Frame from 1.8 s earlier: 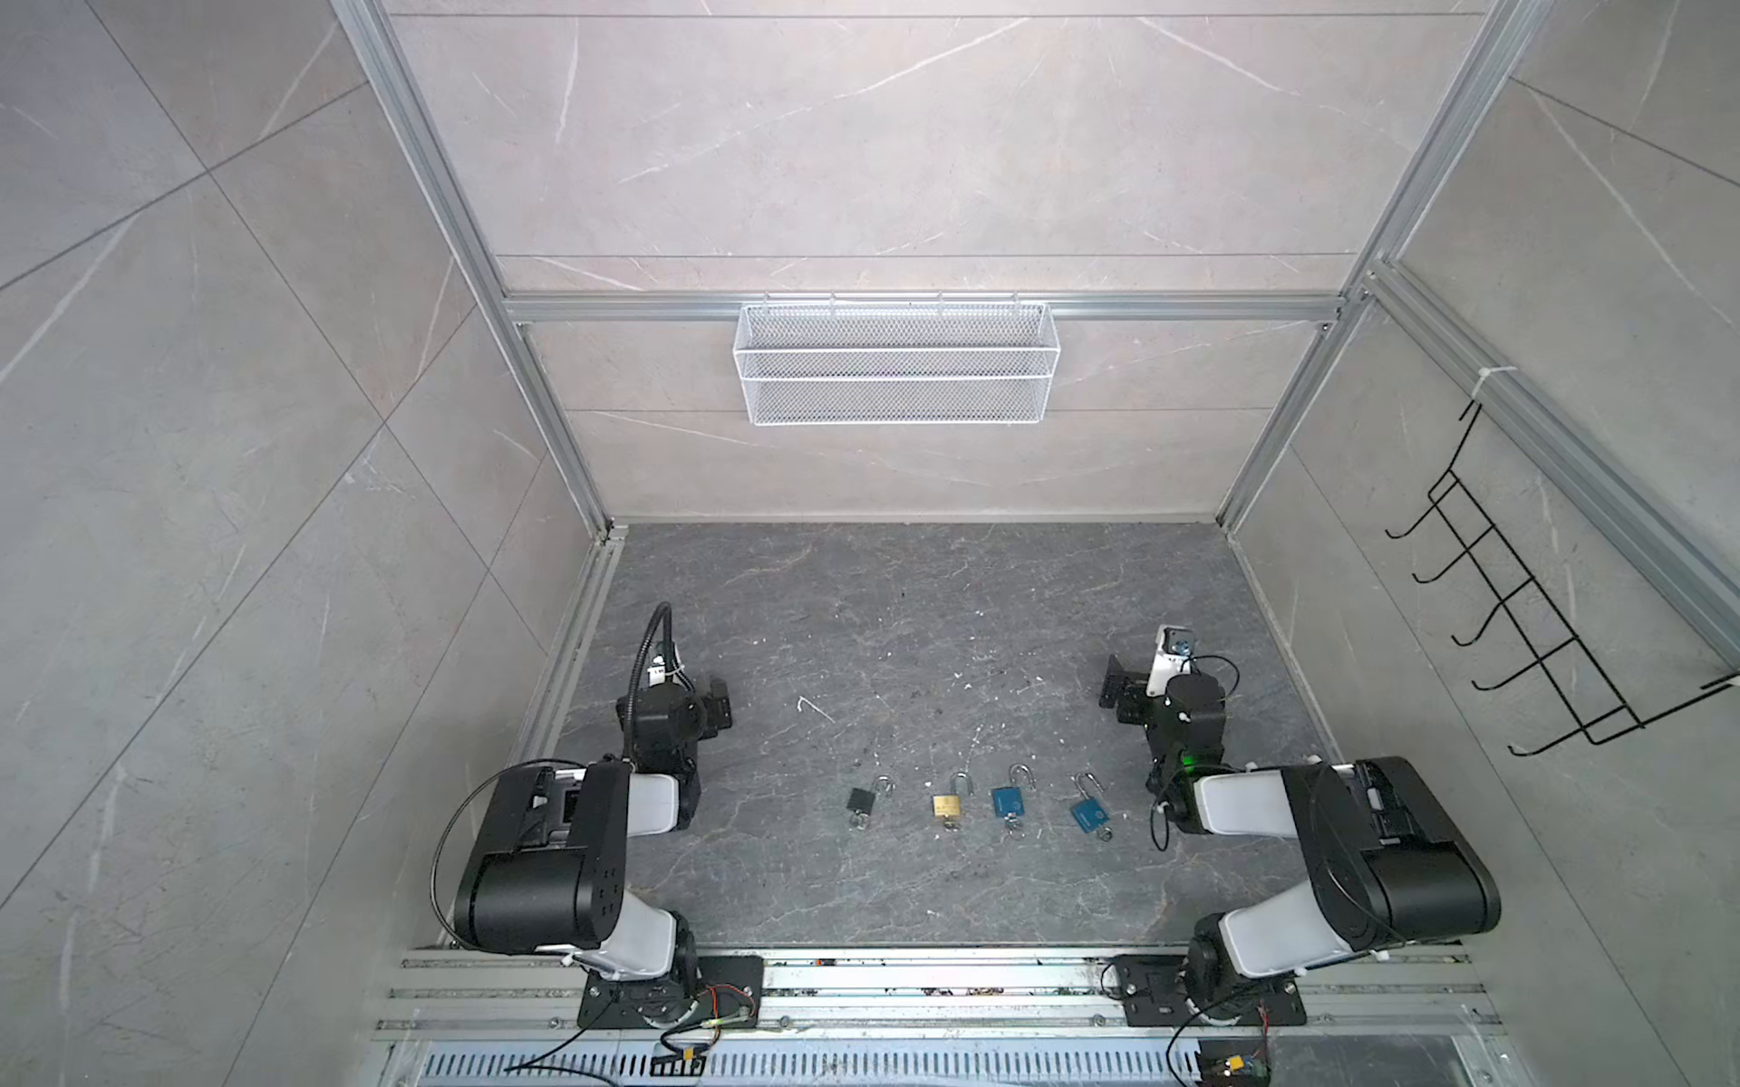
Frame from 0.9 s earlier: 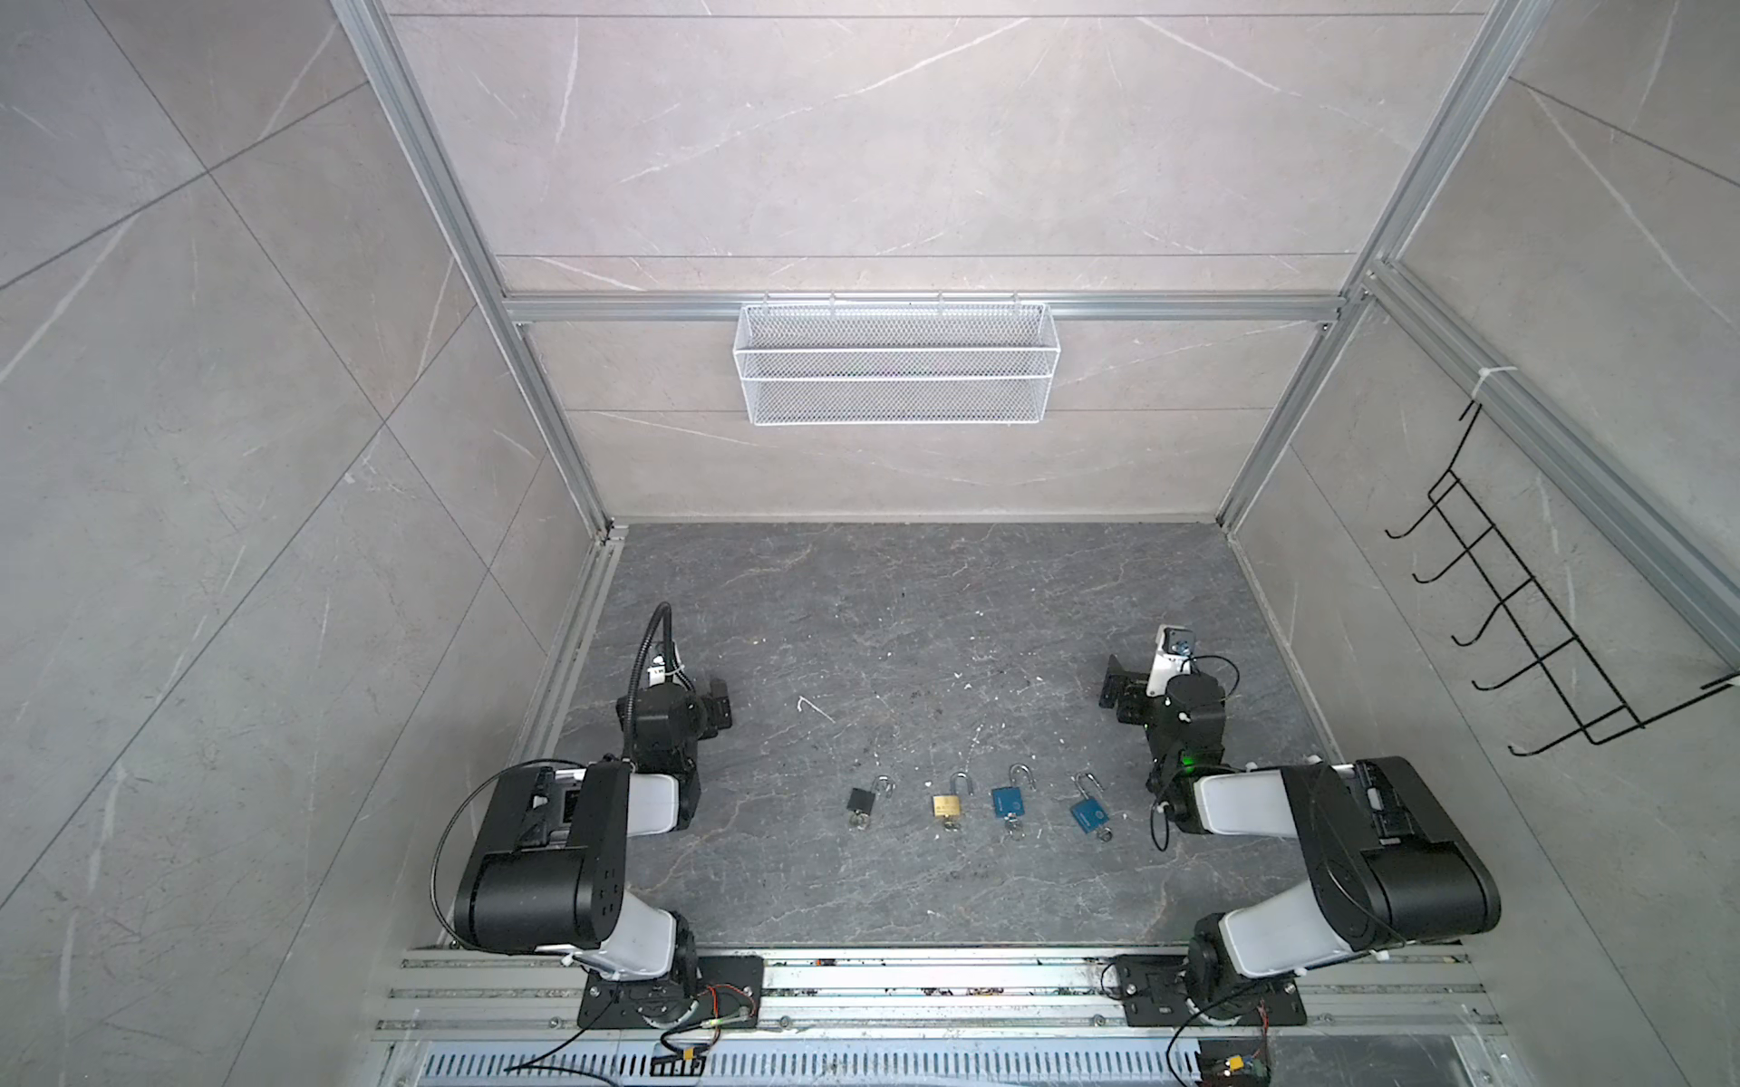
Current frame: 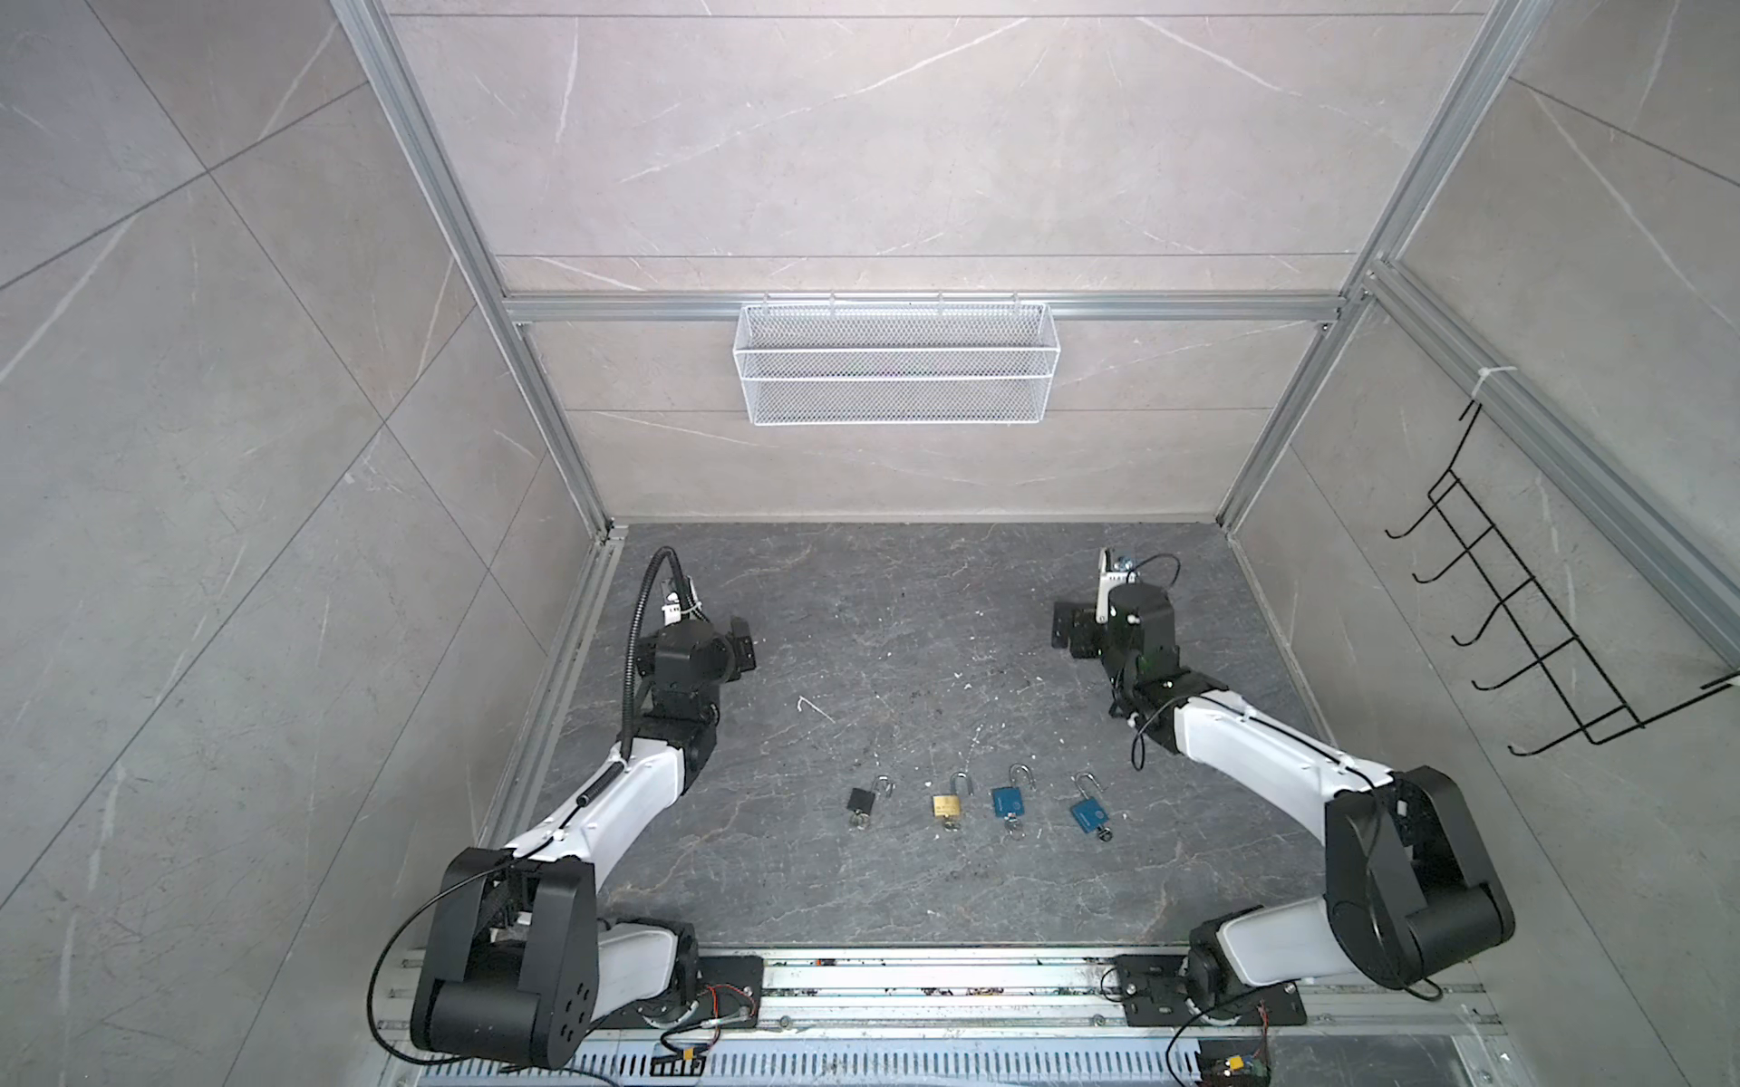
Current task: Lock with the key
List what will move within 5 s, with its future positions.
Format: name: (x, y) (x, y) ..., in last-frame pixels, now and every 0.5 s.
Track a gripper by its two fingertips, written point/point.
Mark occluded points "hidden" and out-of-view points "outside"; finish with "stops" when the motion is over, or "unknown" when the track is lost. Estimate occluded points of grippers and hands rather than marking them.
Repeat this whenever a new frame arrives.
blue padlock: (1090, 810) (1090, 810) (1090, 810) (1090, 810) (1090, 810) hidden hidden hidden hidden (964, 741) (945, 738)
left gripper: (647, 641)/(745, 628) (761, 677)/(826, 691) (805, 686)/(853, 706) (838, 693)/(873, 717) (842, 694)/(877, 718) (850, 696)/(883, 720) (853, 696)/(886, 722) (856, 696)/(889, 721) (884, 685)/(917, 707) (912, 679)/(942, 698) (924, 687)/(946, 704)
right gripper: (1058, 609)/(1142, 614) (1045, 699)/(1109, 694) (1055, 757)/(1108, 750) (1064, 802)/(1106, 793) (1065, 812)/(1106, 800) (1065, 820)/(1104, 803) (1070, 821)/(1101, 807) (1066, 818)/(1094, 805) (1007, 781)/(1033, 768) (951, 749)/(975, 736) (934, 746)/(956, 732)

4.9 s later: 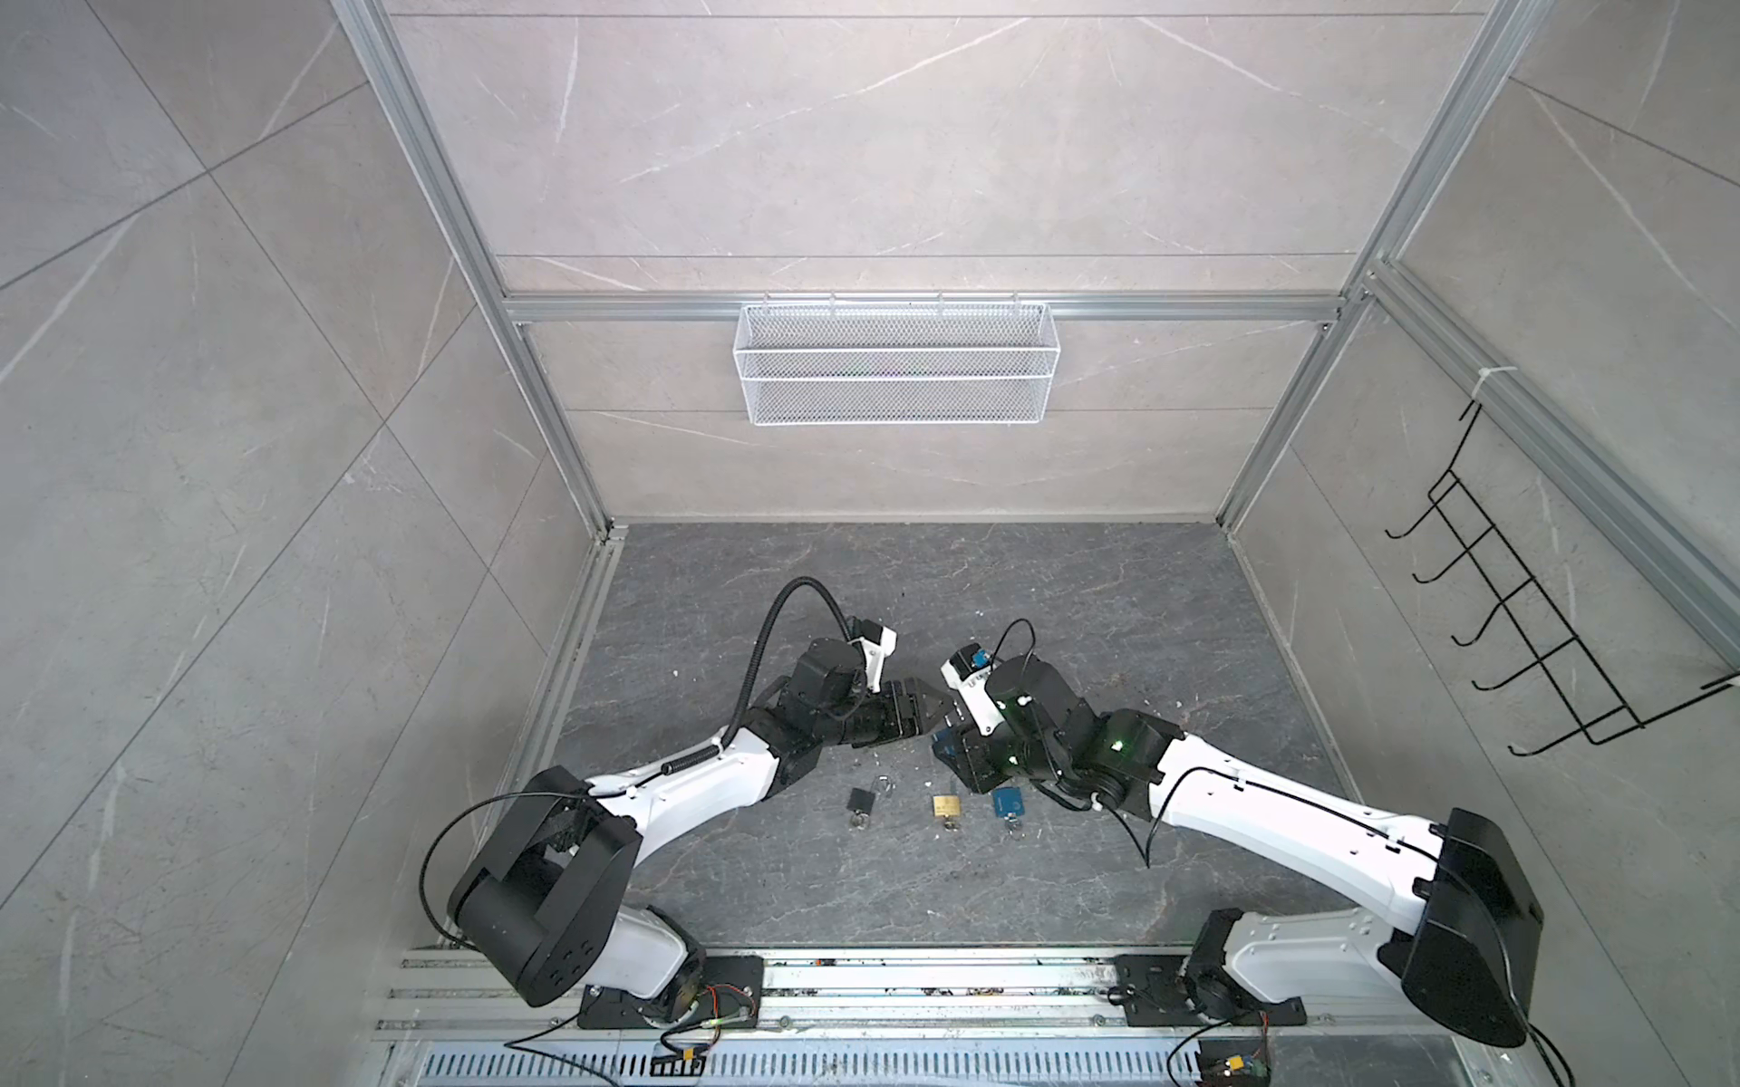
blue padlock: (946, 739) (943, 736) (930, 709) (905, 647) (914, 636) (922, 628) (920, 626) (919, 623) (943, 619) (960, 653) (957, 688)
small silver key: hidden hidden hidden (919, 669) hidden hidden hidden hidden hidden (987, 674) (987, 690)
left gripper: (922, 685)/(946, 704) (930, 691)/(944, 705) (922, 675)/(930, 685) (890, 623)/(898, 631) (897, 614)/(904, 622) (903, 606)/(908, 614) (903, 606)/(910, 614) (901, 603)/(909, 611) (879, 579)/(911, 588) (880, 605)/(919, 618) (913, 630)/(922, 674)
right gripper: (935, 747)/(957, 734) (932, 744)/(954, 729) (934, 715)/(963, 700) (941, 649)/(985, 638) (929, 649)/(965, 637) (919, 648)/(947, 635) (919, 640)/(941, 628) (917, 638)/(935, 627) (942, 634)/(955, 623) (964, 662)/(971, 650) (965, 696)/(971, 682)

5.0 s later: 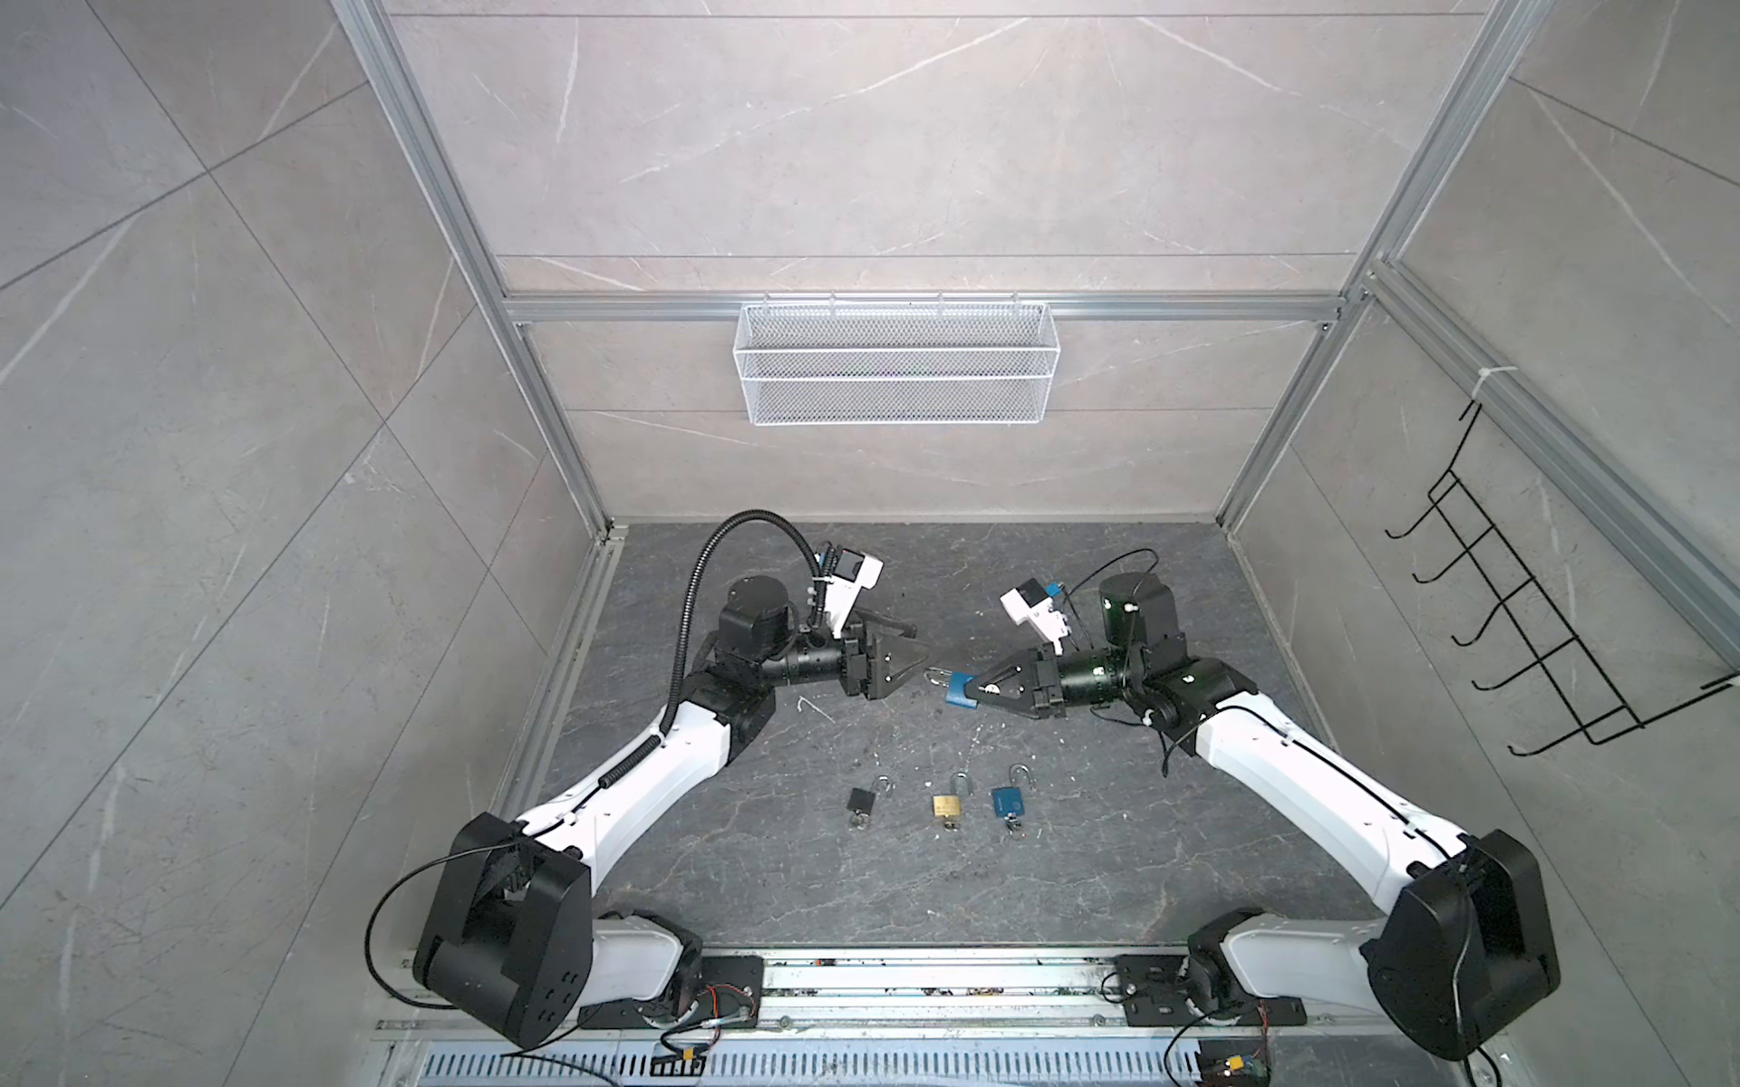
left gripper: (913, 630)/(922, 674) (933, 646)/(937, 666) (939, 653)/(941, 664) (936, 655)/(938, 666) (934, 657)/(934, 668) (939, 659)/(939, 669) (948, 659)/(948, 667) (952, 658)/(952, 666) (952, 658)/(952, 666) (952, 672)/(953, 680) (952, 676)/(953, 686)

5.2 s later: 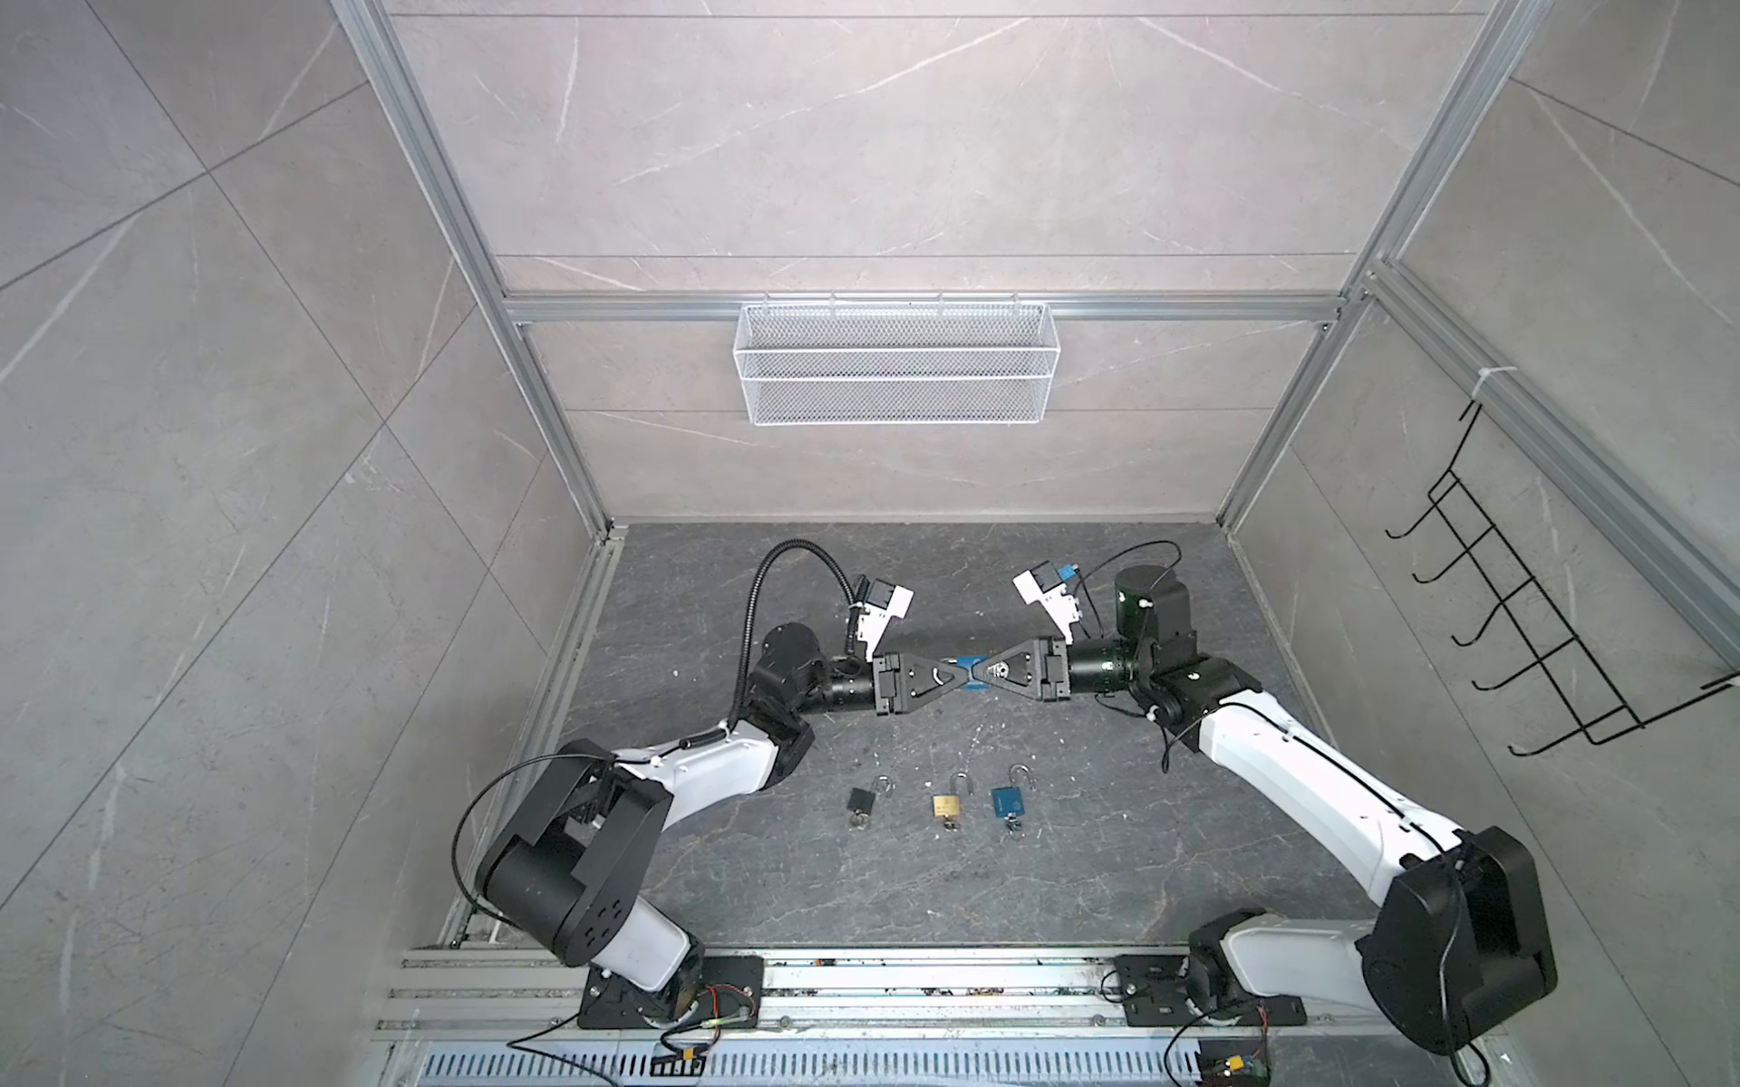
small silver key: (998, 669) (998, 669) (998, 670) (998, 673) (998, 674) (1000, 671) (1006, 671) (1006, 671) (1006, 671) (1030, 685) hidden
right gripper: (971, 677)/(971, 666) (971, 677)/(971, 666) (972, 678)/(972, 666) (990, 676)/(986, 660) (1009, 671)/(1004, 655) (1004, 674)/(1001, 663) (1003, 674)/(1003, 661) (1009, 675)/(1009, 663) (1016, 676)/(1016, 665) (1037, 691)/(1039, 682) (1046, 683)/(1050, 675)

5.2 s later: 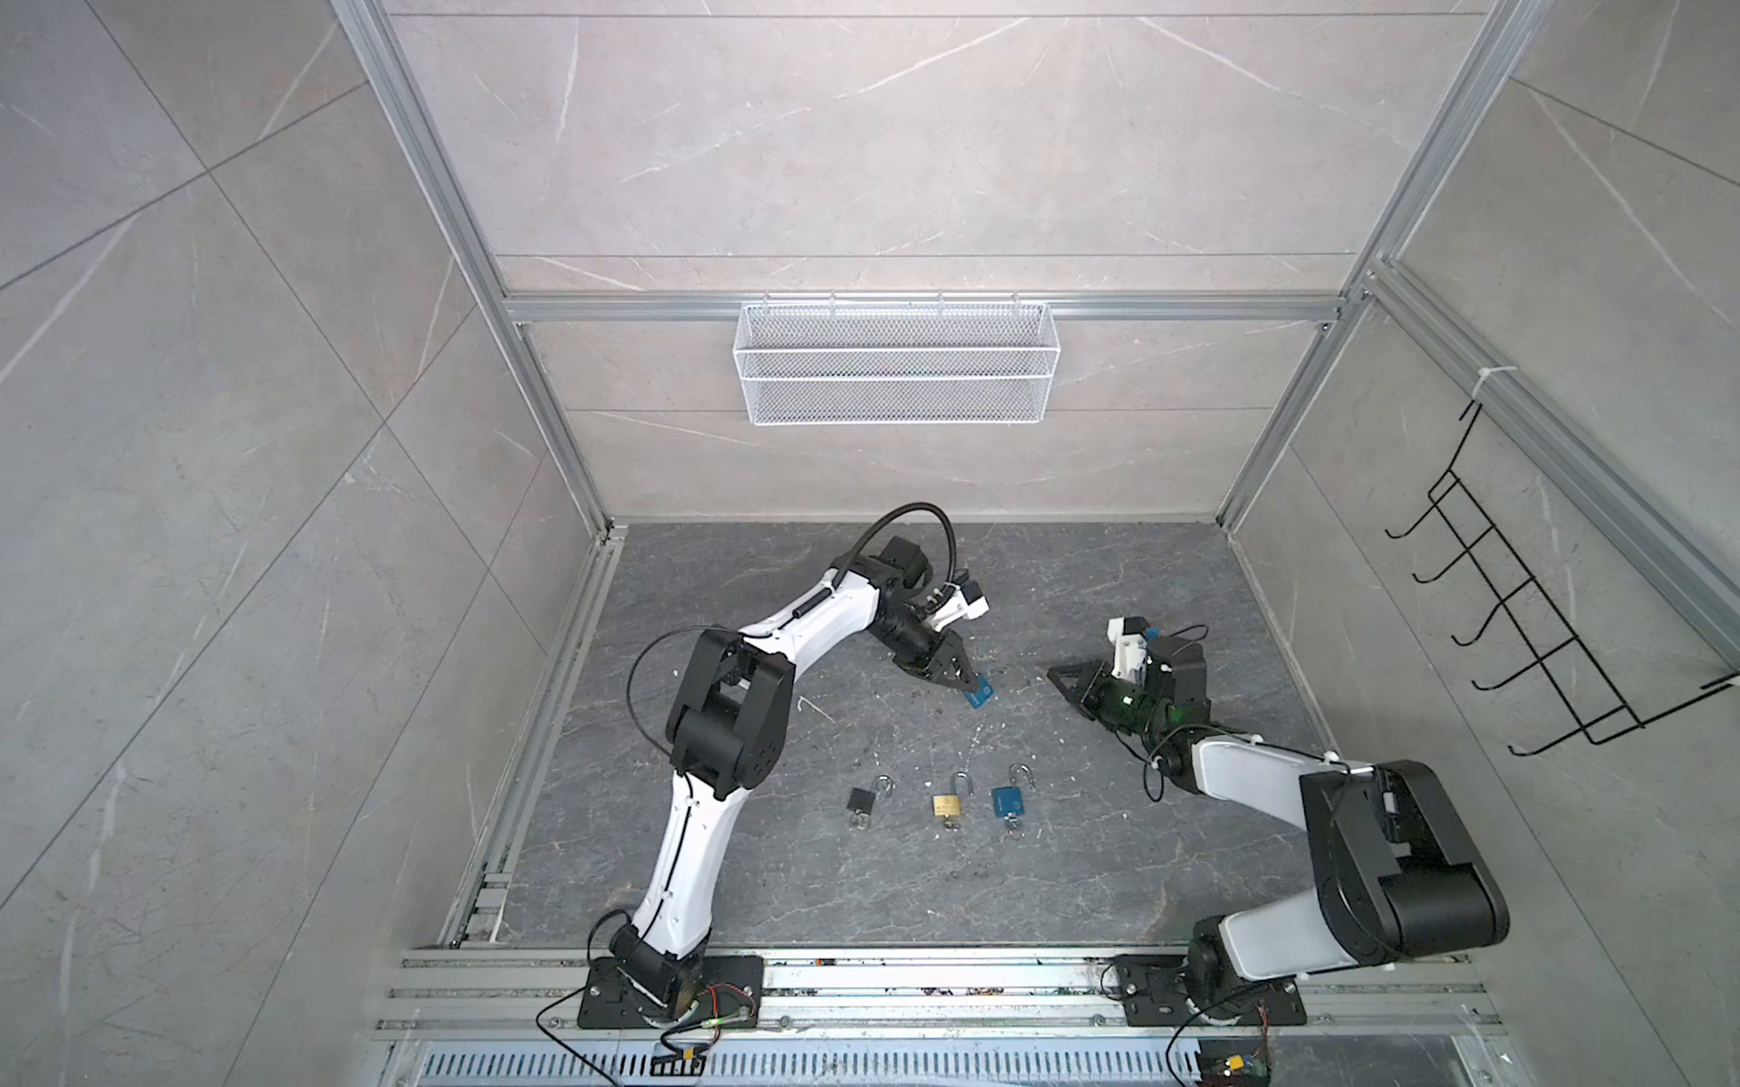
left gripper: (971, 677)/(965, 685) (979, 696)/(971, 701) (971, 707)/(962, 709) (968, 704)/(960, 707) (966, 682)/(951, 685) (942, 672)/(937, 679) (912, 665)/(922, 679) (888, 662)/(910, 681) (883, 673)/(909, 690) stops
right gripper: (1047, 677)/(1052, 669) (1025, 682)/(1030, 674) (987, 707)/(992, 698) (991, 702)/(997, 694) (995, 692)/(1002, 684) (1000, 697)/(1014, 685) (1006, 705)/(1028, 690) (1007, 718)/(1035, 699) (985, 747)/(1018, 730) (978, 774)/(1016, 760) (981, 802)/(1024, 790)

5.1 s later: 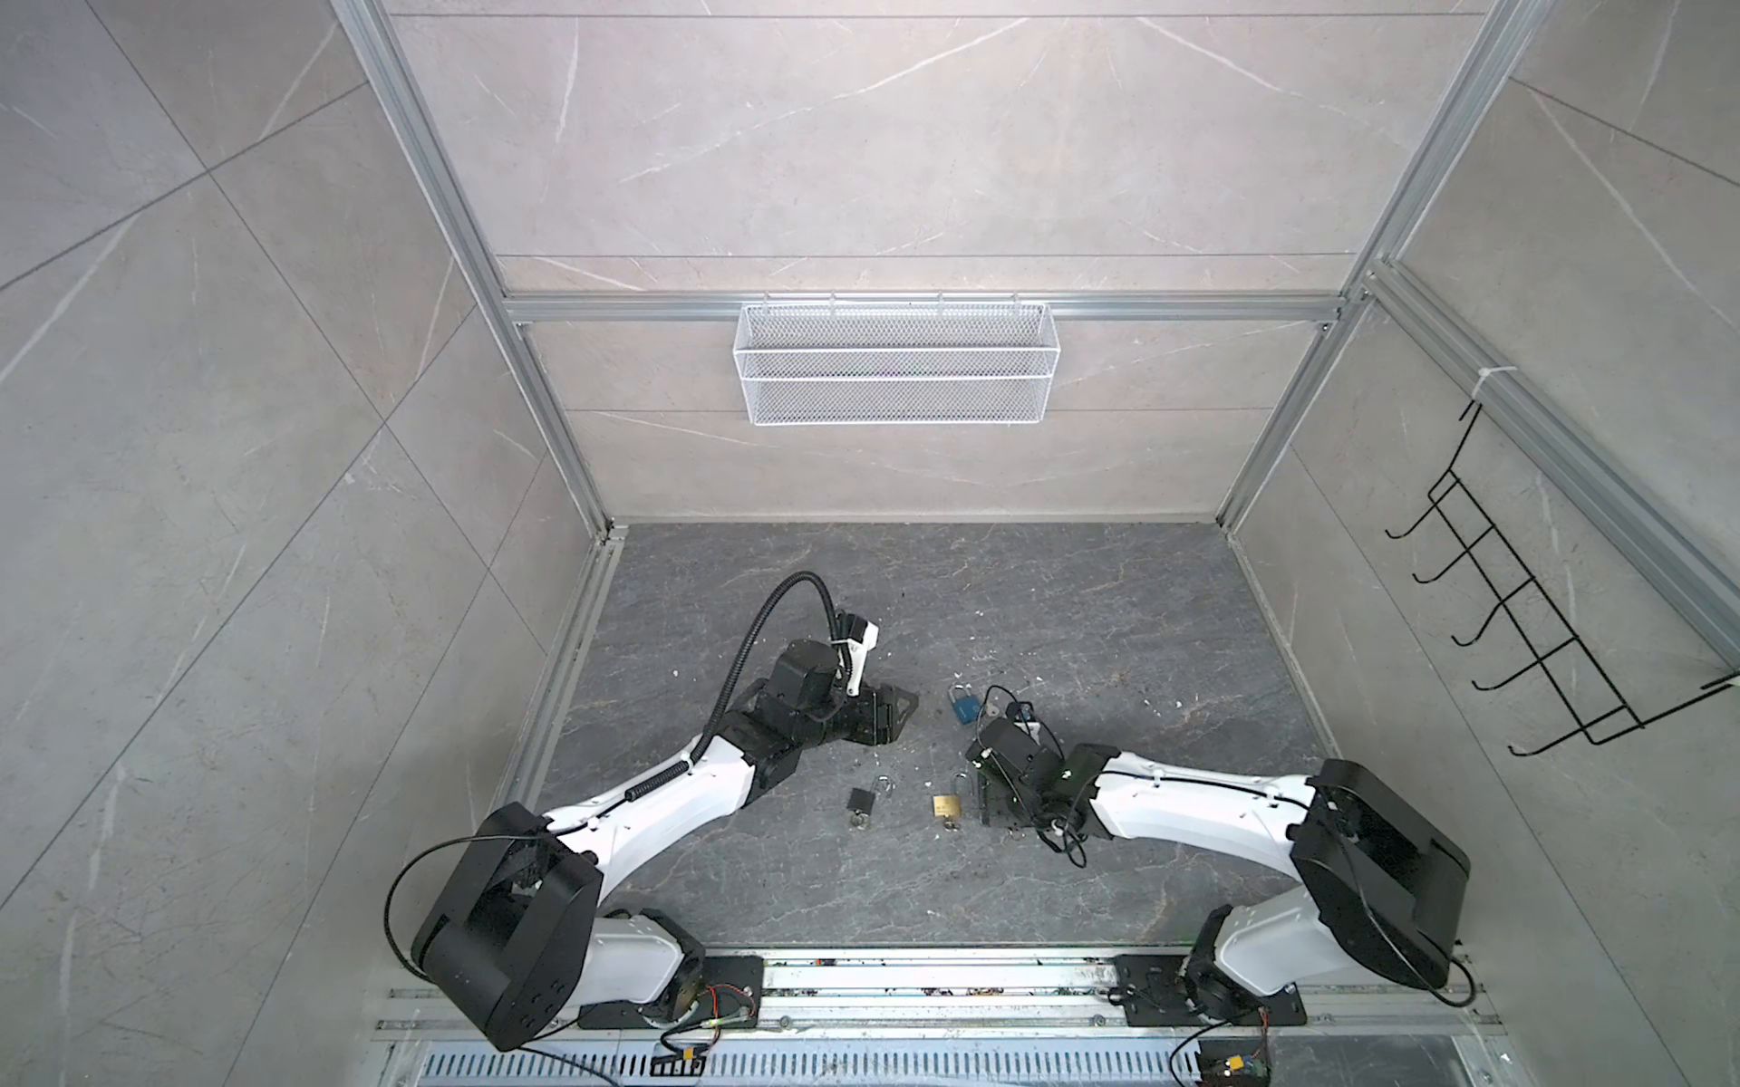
blue padlock: hidden hidden hidden hidden hidden (965, 772) (951, 772) (948, 770) (950, 758) (953, 728) (946, 712)
left gripper: (892, 685)/(919, 701) (892, 685)/(919, 701) (892, 695)/(917, 711) (895, 699)/(921, 715) (902, 702)/(929, 719) (925, 710)/(950, 729) (939, 723)/(954, 742) (947, 728)/(956, 742) (951, 720)/(956, 731) (941, 692)/(948, 703) (930, 679)/(938, 690)
right gripper: (982, 807)/(1025, 796) (984, 813)/(1025, 802) (989, 813)/(1020, 802) (985, 808)/(1014, 797) (977, 799)/(1003, 788) (954, 780)/(978, 766) (940, 780)/(965, 766) (937, 778)/(962, 765) (935, 765)/(966, 752) (945, 735)/(984, 718) (960, 726)/(995, 698)

